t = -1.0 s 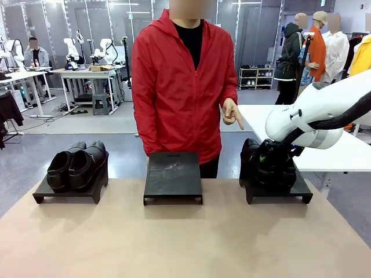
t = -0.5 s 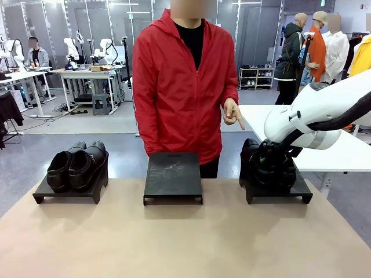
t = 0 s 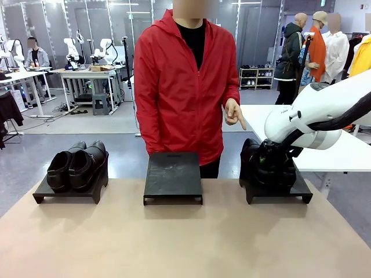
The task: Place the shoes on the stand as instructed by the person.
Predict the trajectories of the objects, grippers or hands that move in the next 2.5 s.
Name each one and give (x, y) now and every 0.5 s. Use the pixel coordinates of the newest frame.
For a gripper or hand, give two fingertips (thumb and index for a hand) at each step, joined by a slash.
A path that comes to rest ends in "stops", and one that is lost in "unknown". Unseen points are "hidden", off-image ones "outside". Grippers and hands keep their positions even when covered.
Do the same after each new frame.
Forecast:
human hand on the right: (230, 116)/(245, 130) (231, 117)/(246, 130) (229, 146)/(239, 153) (234, 160)/(238, 161) (221, 166)/(226, 169) (233, 166)/(238, 167)
robot's right gripper: (282, 162)/(262, 161) (293, 154)/(272, 150) (341, 167)/(328, 153) outside outside outside

